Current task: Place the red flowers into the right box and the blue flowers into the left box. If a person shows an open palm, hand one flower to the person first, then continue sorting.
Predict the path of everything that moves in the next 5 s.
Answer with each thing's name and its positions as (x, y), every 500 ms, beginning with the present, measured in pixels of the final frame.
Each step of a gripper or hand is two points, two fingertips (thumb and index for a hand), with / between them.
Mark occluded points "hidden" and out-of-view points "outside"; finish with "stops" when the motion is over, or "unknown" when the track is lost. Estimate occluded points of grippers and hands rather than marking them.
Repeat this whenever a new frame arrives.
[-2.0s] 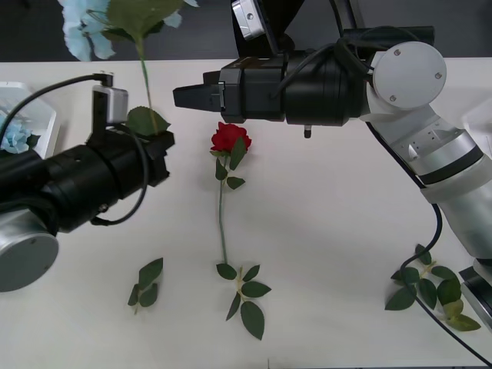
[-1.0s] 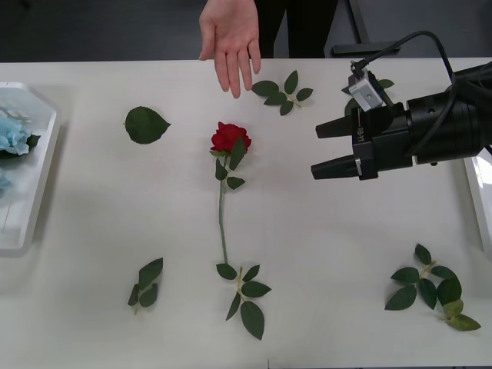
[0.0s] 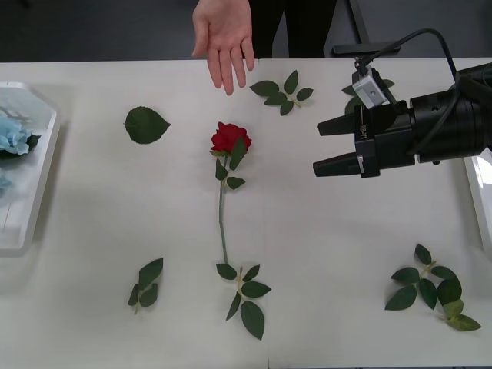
light blue flower: hidden hidden hidden hidden hidden (104, 4) (130, 3) (155, 3) (191, 3) (260, 4) (265, 8)
human hand: (193, 56)/(218, 88) (188, 54)/(212, 86) (185, 54)/(208, 85) (185, 53)/(207, 83) (186, 53)/(205, 81) (184, 47)/(201, 70) (178, 33)/(191, 46) (172, 18)/(182, 22) outside (248, 5)/(256, 11) outside
robot's left gripper: outside outside outside outside (78, 54)/(78, 54) (132, 21)/(131, 21) (158, 12)/(157, 12) (169, 12)/(164, 10) (190, 19)/(141, 3) (194, 25)/(146, 13) (204, 132)/(165, 121)

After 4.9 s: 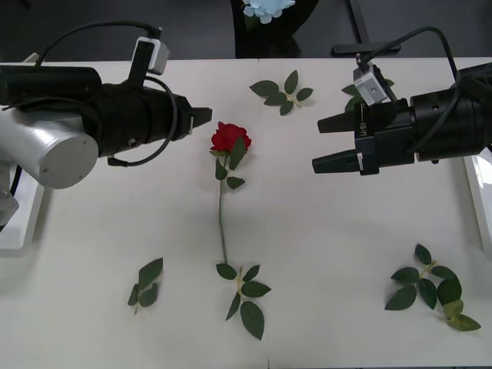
red rose: (228, 173) (228, 173) (228, 173) (228, 173) (227, 173) (233, 146) (252, 80) (266, 47) (269, 50) stops
robot's left gripper: (206, 115)/(166, 103) (208, 184)/(172, 172) (222, 196)/(187, 188) (232, 196)/(198, 182) (218, 191)/(213, 188) (221, 175)/(221, 175) (249, 88)/(249, 88) (280, 54)/(280, 54) (290, 70)/(290, 70) (290, 70)/(290, 70) (301, 72)/(280, 68)
robot's right gripper: (313, 162)/(317, 128) (317, 164)/(322, 131) (320, 164)/(324, 132) (320, 163)/(325, 132) (320, 163)/(325, 132) (320, 163)/(326, 132) (322, 169)/(327, 139) (306, 167)/(315, 139) (286, 152)/(296, 129) (291, 140)/(291, 139) (291, 140)/(291, 140)

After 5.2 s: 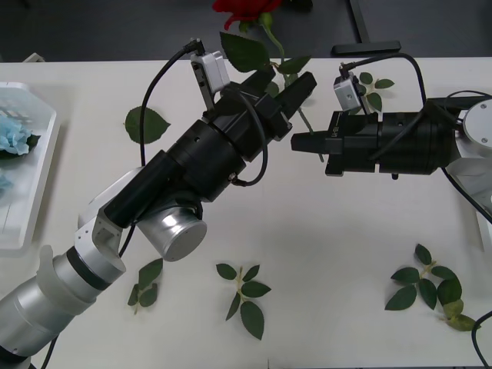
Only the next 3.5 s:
red rose: (269, 51) (289, 63) (417, 77) hidden hidden hidden hidden hidden
robot's left gripper: (309, 74)/(274, 66) (312, 74)/(271, 66) (248, 36)/(205, 46) (157, 104)/(122, 110) (119, 187)/(105, 158) (110, 219)/(107, 173) (104, 225)/(105, 181) (103, 224)/(104, 181)
robot's right gripper: (291, 141)/(291, 140) (318, 149)/(318, 149) (478, 165)/(479, 165) outside outside outside (469, 152)/(484, 128) (413, 166)/(413, 117)

